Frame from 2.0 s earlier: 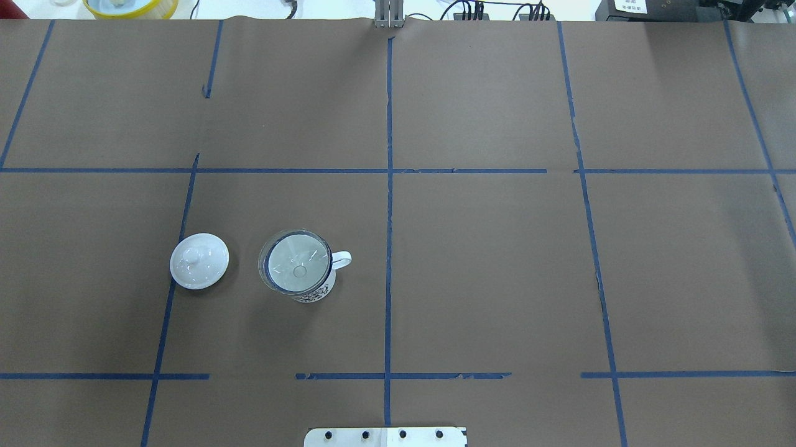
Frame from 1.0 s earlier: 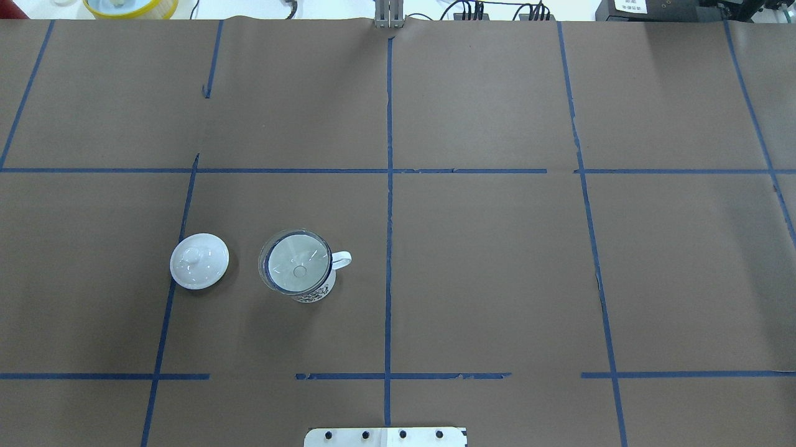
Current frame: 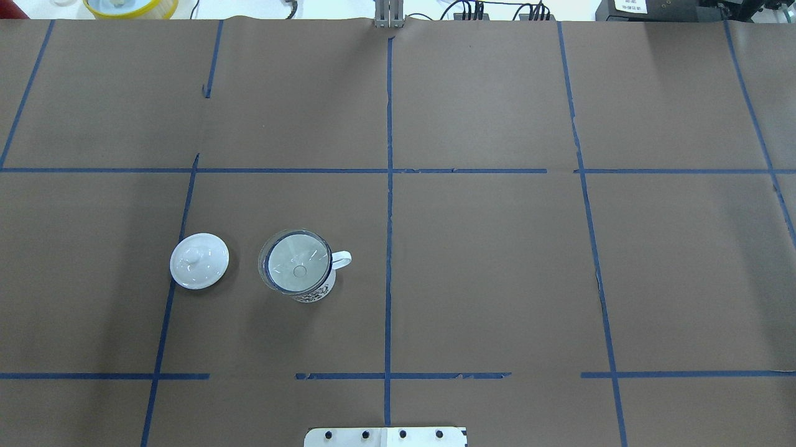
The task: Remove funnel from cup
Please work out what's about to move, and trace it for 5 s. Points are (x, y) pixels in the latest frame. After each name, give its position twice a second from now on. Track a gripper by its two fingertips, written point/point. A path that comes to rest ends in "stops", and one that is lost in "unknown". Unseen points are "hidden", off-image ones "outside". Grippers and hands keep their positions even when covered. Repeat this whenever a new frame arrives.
robot's left gripper: outside outside outside outside (43, 129)/(90, 111) (131, 127)/(182, 112) (209, 148)/(259, 129) (257, 187)/(302, 155) (281, 234)/(321, 205) (297, 253)/(327, 229) (305, 257)/(330, 238)

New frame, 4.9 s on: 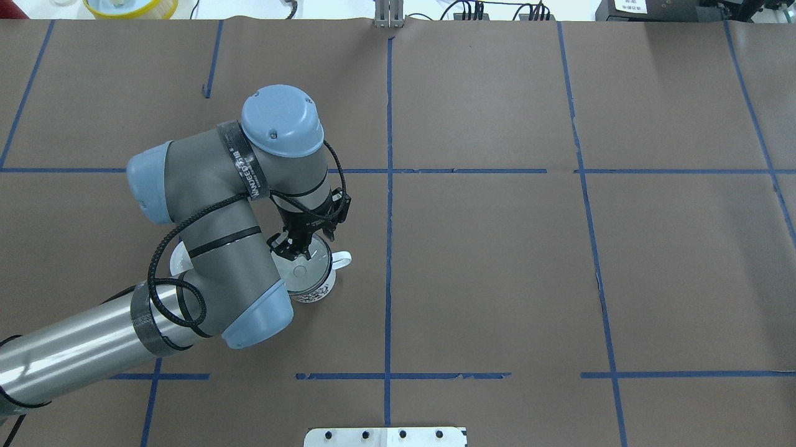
clear glass funnel: (296, 262) (295, 264) (295, 262) (280, 182) (263, 106) (249, 69) (250, 67) (262, 90) (273, 105) (275, 107) (275, 112)
robot's left gripper: (304, 257)/(330, 237) (319, 250)/(321, 248) (325, 246)/(327, 245) (315, 188)/(317, 187) (286, 73)/(287, 71) (264, 34)/(265, 32) (257, 32)/(258, 30) (272, 64)/(273, 62) (279, 78)/(280, 77) (281, 80)/(282, 78) (276, 92)/(280, 81)

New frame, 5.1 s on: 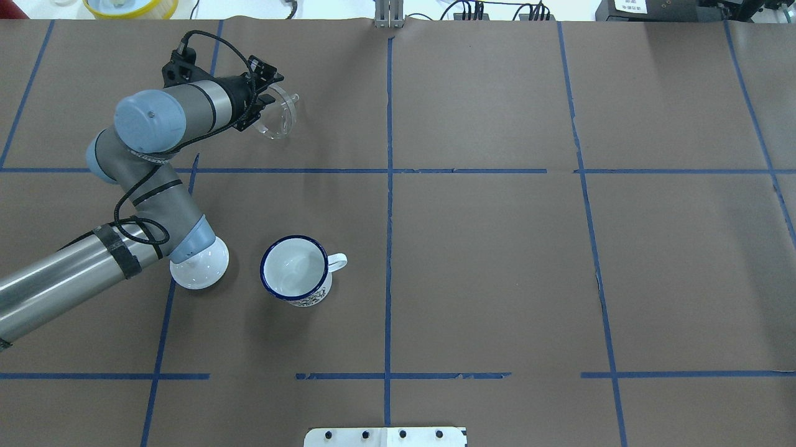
robot's left gripper: (273, 96)/(279, 80) (249, 127)/(266, 88) (215, 159)/(239, 119) (165, 179)/(204, 147) (114, 219)/(161, 195) (151, 226)/(196, 205) (172, 247)/(214, 229) (175, 255)/(212, 239) (168, 261)/(201, 247) stops

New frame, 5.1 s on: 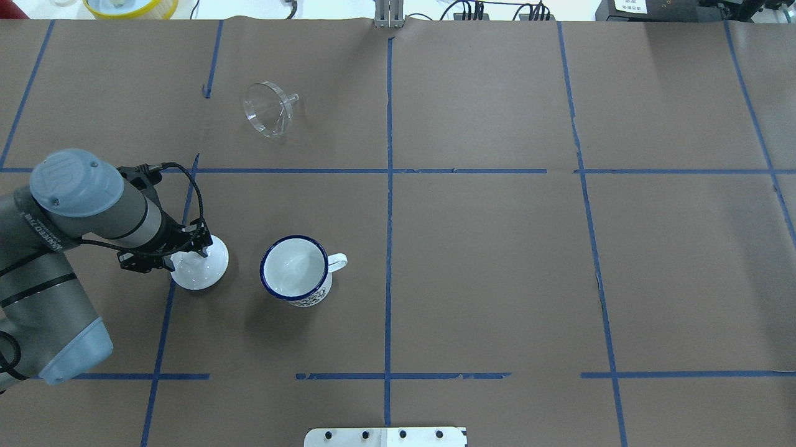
white round lid: (199, 261) (196, 262) (200, 250) (245, 217) (283, 252) (294, 267) stops
robot's left gripper: (174, 266)/(204, 253) (182, 267)/(202, 259) (187, 253)/(206, 244) (231, 220)/(251, 208) (276, 255)/(294, 244) (284, 270)/(302, 259) (284, 270)/(302, 259) (283, 270)/(301, 259) (275, 273)/(305, 256) (248, 249)/(293, 224) (133, 151)/(187, 135)

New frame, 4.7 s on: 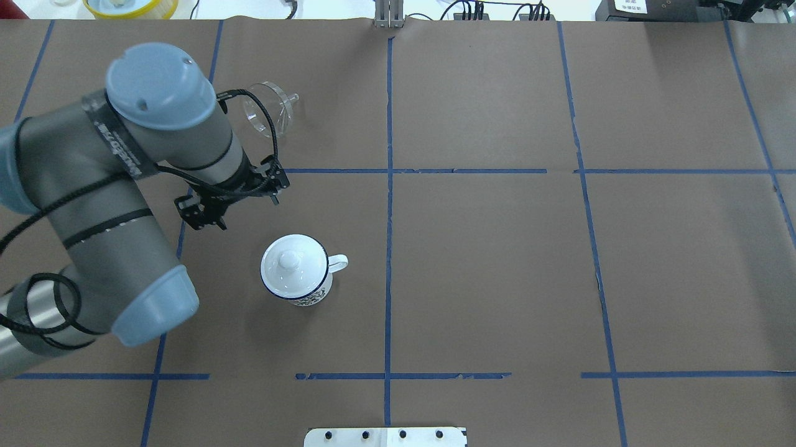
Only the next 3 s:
robot's left gripper: (224, 222)/(271, 200) (76, 124)/(135, 111) outside outside outside outside outside

